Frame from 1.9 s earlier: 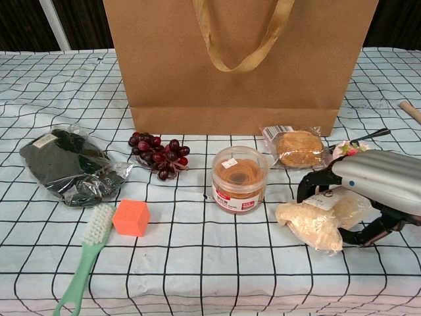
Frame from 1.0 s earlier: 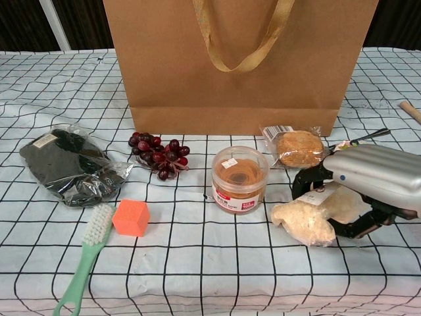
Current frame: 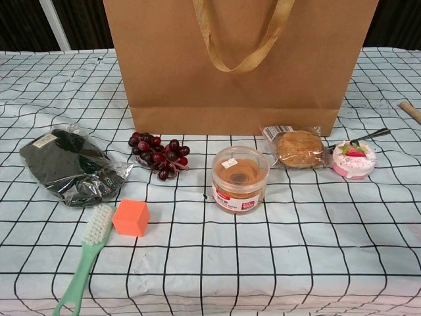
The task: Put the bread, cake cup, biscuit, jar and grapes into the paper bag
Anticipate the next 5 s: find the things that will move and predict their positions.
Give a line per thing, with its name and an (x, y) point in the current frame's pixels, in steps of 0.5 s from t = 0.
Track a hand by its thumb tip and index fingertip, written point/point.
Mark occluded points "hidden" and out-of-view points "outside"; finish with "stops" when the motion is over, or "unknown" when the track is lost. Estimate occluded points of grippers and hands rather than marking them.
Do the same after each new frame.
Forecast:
pink strawberry cake cup: (354, 159) (354, 159) (354, 159) (354, 159) (354, 159) (354, 159) (354, 159) (354, 159) (353, 157) (349, 149) hidden
right robot hand: outside outside outside outside outside outside (399, 168)/(367, 102) (366, 179)/(341, 124) (356, 182)/(335, 140) (349, 168)/(333, 134) outside

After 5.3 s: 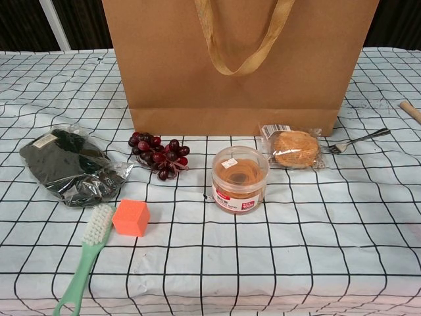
golden biscuit in clear wrapper: (293, 147) (293, 147) (293, 147) (293, 147) (293, 147) (293, 147) (293, 147) (293, 147) (295, 147) (299, 140) hidden
right robot hand: outside outside outside outside outside outside (325, 171)/(300, 111) (305, 172)/(282, 117) (301, 171)/(281, 126) (302, 151)/(291, 118) outside

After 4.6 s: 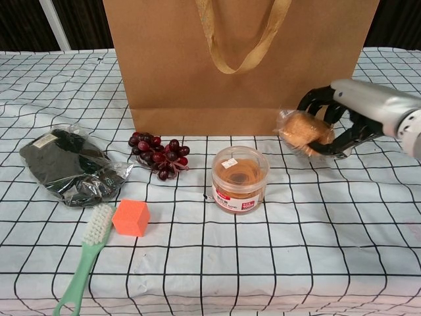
clear jar of rubber bands: (239, 180) (239, 180) (239, 180) (239, 180) (239, 180) (239, 180) (239, 180) (239, 180) (239, 180) (237, 181) (235, 172)
right robot hand: (309, 145)/(298, 111) outside outside outside outside outside (393, 176)/(348, 103) (333, 192)/(290, 121) (275, 204)/(239, 140) (251, 204)/(222, 150) (246, 195)/(222, 140)

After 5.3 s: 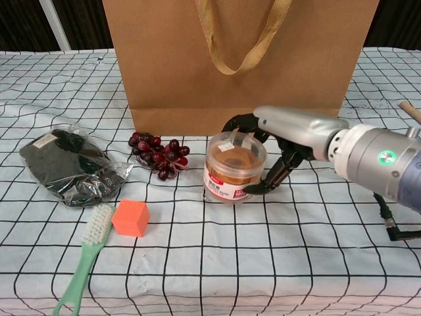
clear jar of rubber bands: (234, 167) (309, 58) hidden hidden hidden hidden hidden hidden hidden hidden hidden
right robot hand: (243, 190)/(222, 134) (313, 84)/(314, 18) outside outside outside outside outside outside outside outside outside
left robot hand: outside outside outside outside outside outside outside outside outside (103, 142)/(158, 71) (128, 168)/(182, 110)

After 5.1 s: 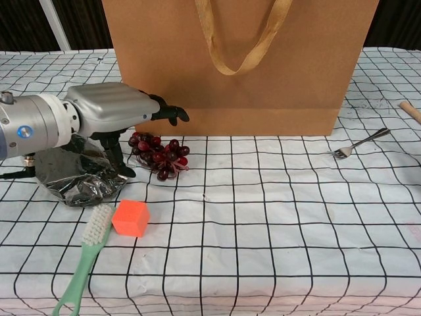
bunch of dark red grapes: (159, 155) (159, 155) (161, 155) (165, 152) (171, 139) (187, 57) hidden hidden hidden hidden hidden
left robot hand: (134, 175)/(187, 120) (143, 178)/(186, 136) (149, 176)/(184, 144) (158, 168)/(184, 142) (168, 151)/(191, 127) (186, 72)/(212, 47) outside outside outside outside outside

